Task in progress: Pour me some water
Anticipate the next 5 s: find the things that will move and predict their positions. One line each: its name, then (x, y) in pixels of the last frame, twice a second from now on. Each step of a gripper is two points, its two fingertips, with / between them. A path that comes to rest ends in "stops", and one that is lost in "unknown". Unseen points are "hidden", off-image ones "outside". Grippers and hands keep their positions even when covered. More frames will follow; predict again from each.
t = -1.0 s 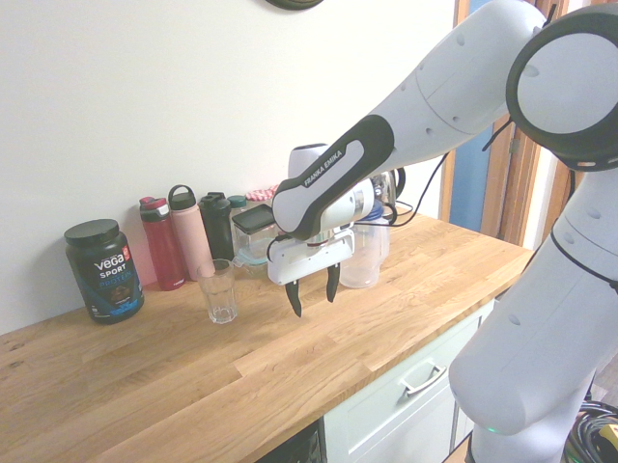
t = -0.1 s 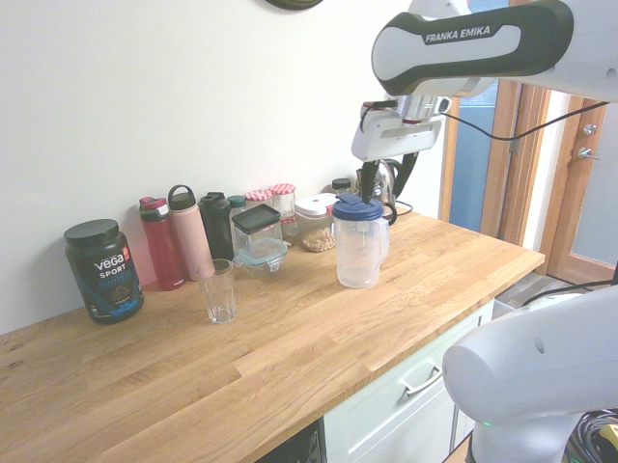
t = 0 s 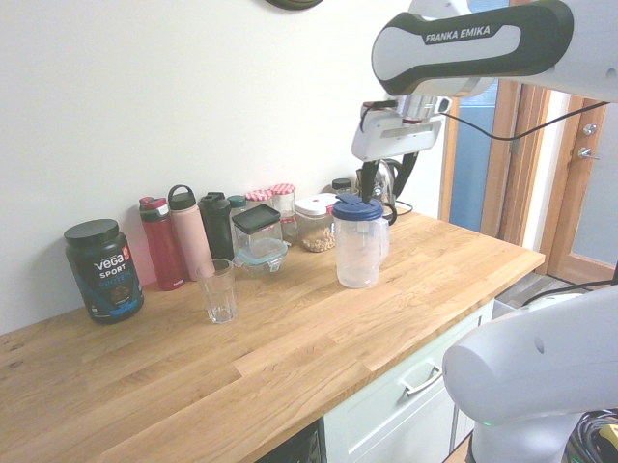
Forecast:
clear pitcher with blue lid: (359, 242) (359, 242) (359, 242) (358, 241) (357, 240) (352, 231) (326, 198) (290, 215) (276, 226) (268, 236) (266, 241)
robot gripper: (366, 203)/(396, 197) (377, 231)/(401, 220) (370, 243)/(394, 231) (371, 241)/(387, 232) (371, 239)/(381, 233) (368, 228)/(372, 224) (347, 189)/(352, 186) (310, 195)/(315, 191) (288, 200)/(292, 195) (274, 210)/(278, 204) (267, 216)/(271, 210)

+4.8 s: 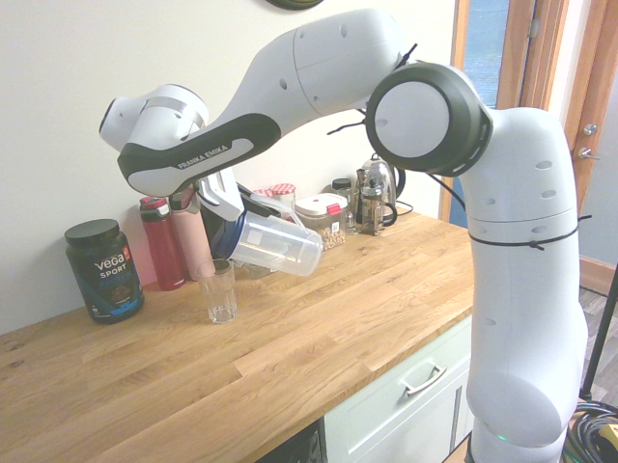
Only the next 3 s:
clear pitcher with blue lid: (267, 240) (264, 242) (276, 228) (289, 214) (313, 219) (336, 224) (356, 228)
robot gripper: (269, 215)/(273, 209) (263, 217)/(268, 211) (284, 204)/(289, 198) (308, 191)/(311, 185) (329, 205)/(333, 200) (351, 219)/(355, 214) (370, 231)/(374, 227)

